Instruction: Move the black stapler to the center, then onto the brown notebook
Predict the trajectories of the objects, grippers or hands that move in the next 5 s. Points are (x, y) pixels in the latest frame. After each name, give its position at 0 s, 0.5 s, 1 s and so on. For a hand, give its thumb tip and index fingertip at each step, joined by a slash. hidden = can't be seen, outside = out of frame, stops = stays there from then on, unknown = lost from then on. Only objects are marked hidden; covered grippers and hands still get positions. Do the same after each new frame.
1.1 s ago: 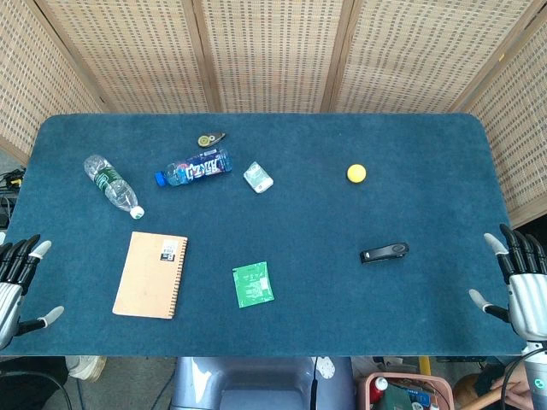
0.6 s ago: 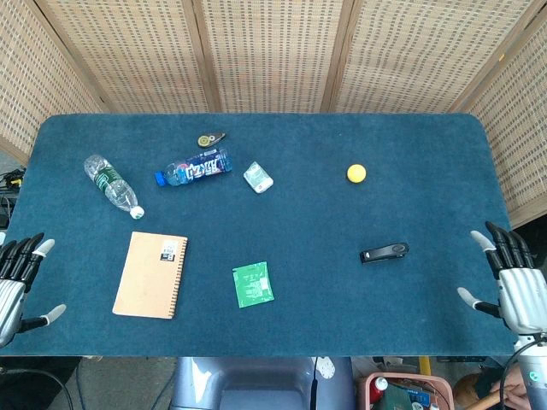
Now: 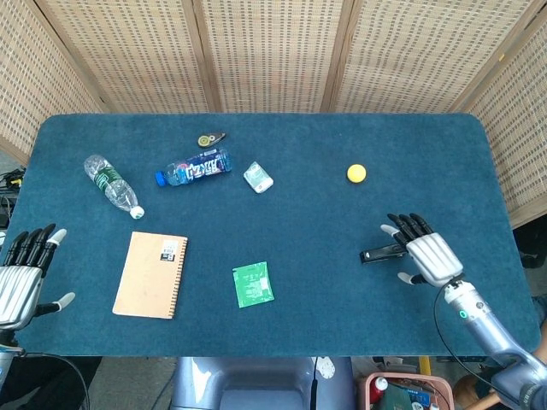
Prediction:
black stapler: (385, 253) (382, 251) (376, 245) (304, 243) (237, 252) (242, 263) stops
left robot hand: (74, 296)/(65, 231) (76, 290)/(67, 227) (74, 286)/(62, 222) (71, 284)/(58, 220) (63, 284)/(49, 219) (65, 285)/(52, 220) (70, 284)/(59, 220) (106, 273)/(124, 224) (173, 260)/(202, 251) (231, 275)/(254, 277) (243, 275)/(255, 276)
right robot hand: (399, 275)/(382, 226) (387, 267)/(370, 231) (376, 253)/(368, 234) (307, 249)/(293, 231) (232, 259)/(223, 243) (227, 270)/(210, 243) (289, 246)/(268, 219) (405, 255)/(391, 206) (440, 274)/(437, 223) (452, 273)/(452, 221) (456, 270)/(458, 219)

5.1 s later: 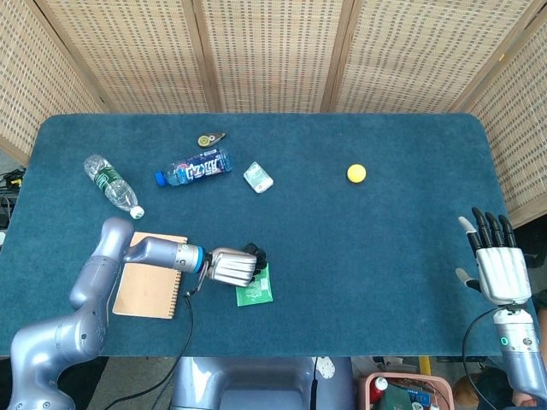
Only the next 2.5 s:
black stapler: (242, 263) (237, 253) (183, 266) (156, 273) (153, 277) (150, 280)
left robot hand: (245, 275)/(255, 276) (238, 268)/(251, 268) (180, 284)/(192, 285) (155, 289)/(168, 288) (154, 289)/(172, 285) (155, 289)/(185, 282)
right robot hand: (457, 270)/(460, 219) (453, 272)/(455, 220) (441, 275)/(439, 224) (436, 277)/(433, 225) stops

